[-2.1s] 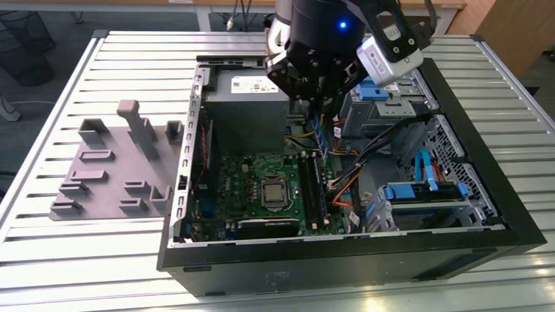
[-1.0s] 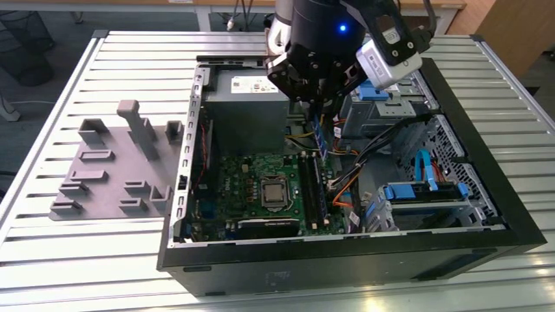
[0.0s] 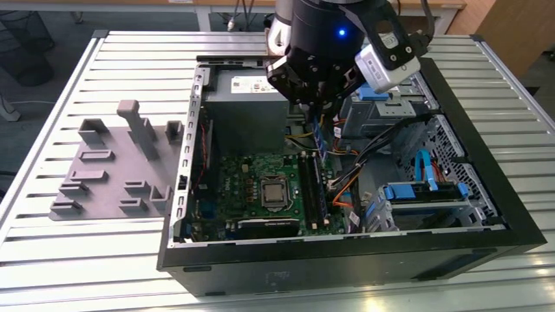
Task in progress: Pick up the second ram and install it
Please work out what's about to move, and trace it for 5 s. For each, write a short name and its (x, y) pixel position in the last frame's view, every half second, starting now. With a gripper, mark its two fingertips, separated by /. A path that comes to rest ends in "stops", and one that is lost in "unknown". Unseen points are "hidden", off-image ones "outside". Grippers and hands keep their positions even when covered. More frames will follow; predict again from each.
blue RAM stick: (315, 126) (315, 127) (315, 128) (316, 129) (316, 132) (316, 135) (316, 137) (316, 139) (316, 141) (316, 143) (316, 146)
gripper: (311, 119)/(309, 120) (312, 121)/(310, 121) (312, 121)/(310, 121) (312, 123)/(309, 123) (313, 129)/(311, 129) (313, 129)/(311, 129) (313, 130)/(310, 131) (313, 132)/(311, 132) (312, 134)/(310, 134) stops

